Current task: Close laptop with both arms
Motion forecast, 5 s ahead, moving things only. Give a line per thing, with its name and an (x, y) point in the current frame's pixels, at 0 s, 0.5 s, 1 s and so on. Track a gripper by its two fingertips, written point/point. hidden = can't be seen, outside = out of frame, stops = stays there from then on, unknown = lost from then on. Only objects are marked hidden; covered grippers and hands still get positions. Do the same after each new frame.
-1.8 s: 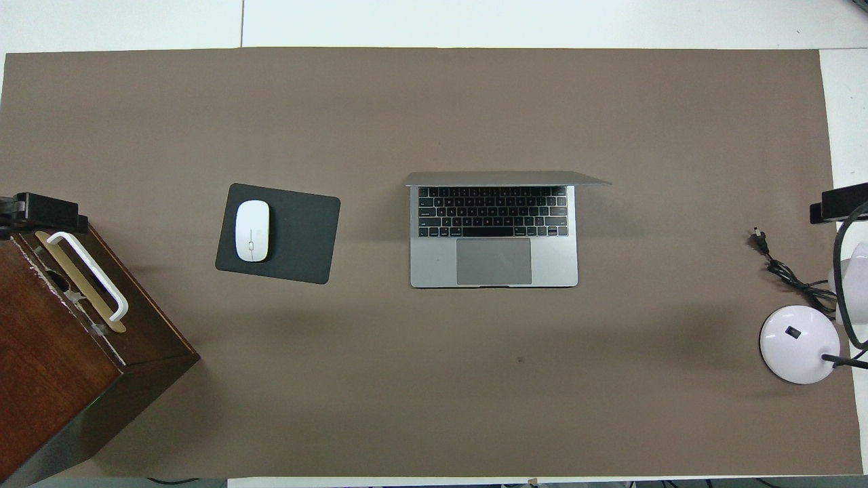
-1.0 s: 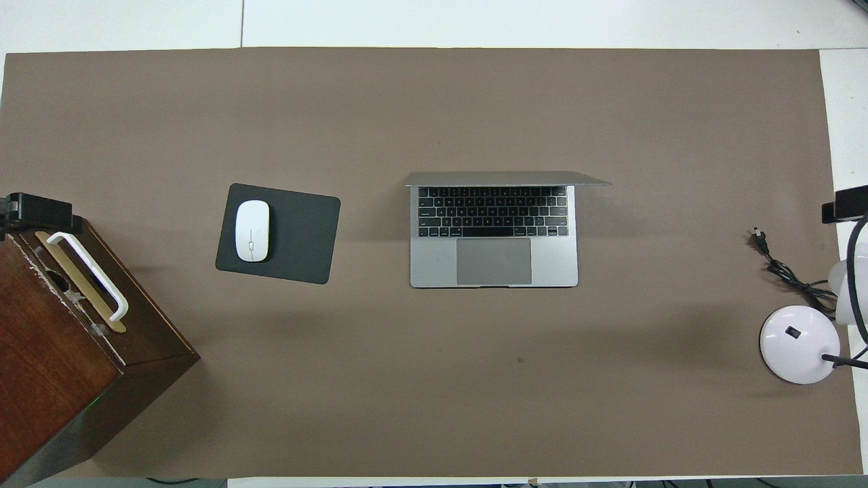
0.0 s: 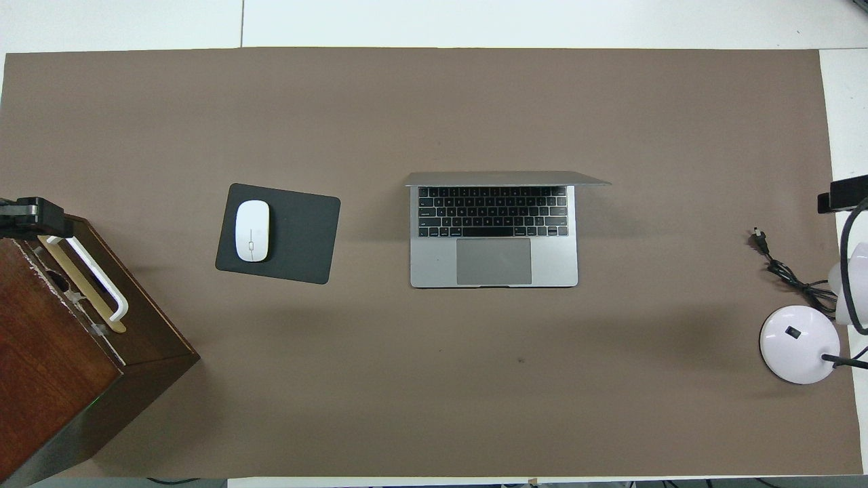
robot's left gripper: (66, 227)/(30, 230) (51, 224)/(51, 224) (106, 214)/(106, 214) (186, 226)/(186, 226) (268, 241)/(267, 241) (349, 265)/(348, 265) (393, 274)/(393, 274) (412, 276)/(411, 276) (424, 269)/(423, 269) stops
robot's right gripper: outside/(823, 204) outside/(806, 163) (845, 116)/(780, 115) (794, 70)/(774, 70) (727, 54)/(726, 54) (643, 63)/(642, 63) (602, 93)/(602, 93) (576, 102)/(576, 102) (546, 118)/(545, 118) (529, 130)/(528, 130) (524, 134)/(524, 134)

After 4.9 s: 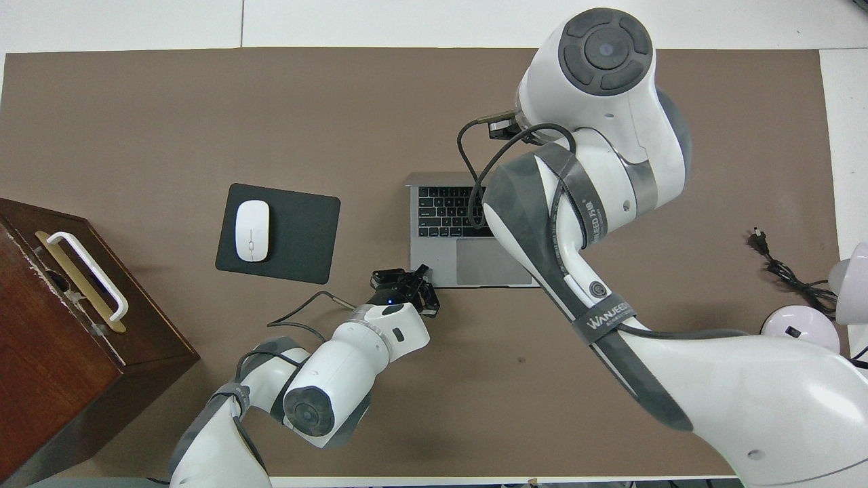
robot's right gripper: (524, 133)/(524, 134) (524, 134)/(524, 134) (523, 156)/(523, 156) (525, 199)/(524, 199) (533, 219)/(533, 219) (532, 227)/(531, 227) stops

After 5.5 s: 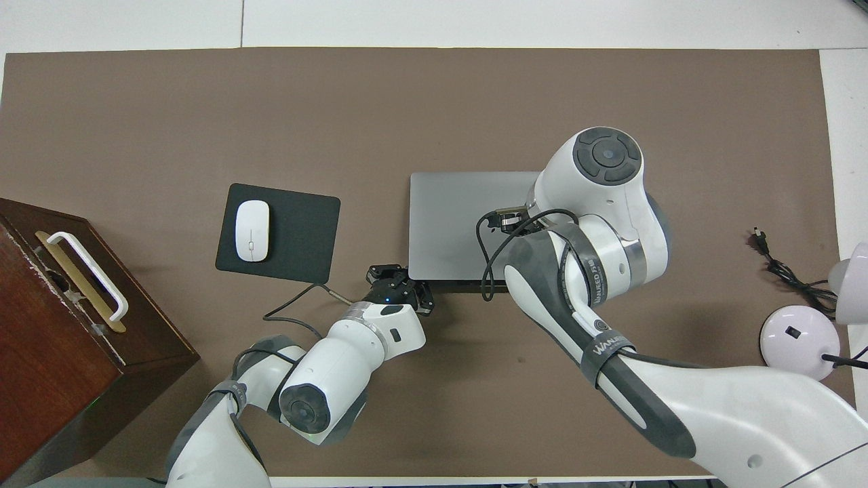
robot's left gripper: (420, 263)/(420, 263) (420, 263)/(420, 263) (420, 263)/(420, 263) (420, 263)/(420, 263) (420, 263)/(420, 263) (418, 263)/(418, 263) (409, 271)/(409, 271) (385, 289)/(385, 289) (369, 293)/(368, 293) (332, 279)/(331, 279) (290, 277)/(284, 276)
robot's right gripper: (527, 234)/(527, 234) (527, 216)/(527, 216) (589, 176)/(588, 176) (673, 163)/(640, 164) (818, 170)/(744, 174) outside/(849, 224) outside/(796, 226) (855, 230)/(776, 229) stops

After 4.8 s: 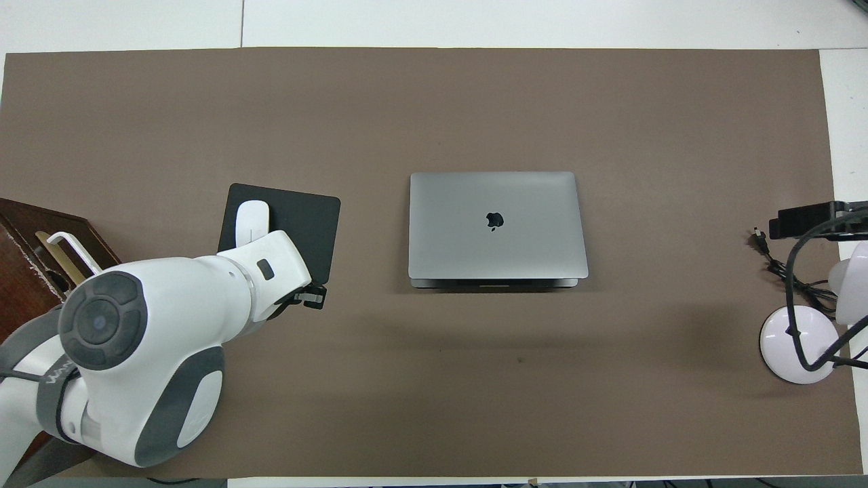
robot's left gripper: (307, 278)/(307, 278) (274, 276)/(240, 270) (218, 263)/(154, 260) (128, 234)/(59, 239) (64, 197)/outside (60, 206)/outside (79, 224)/(6, 234) stops

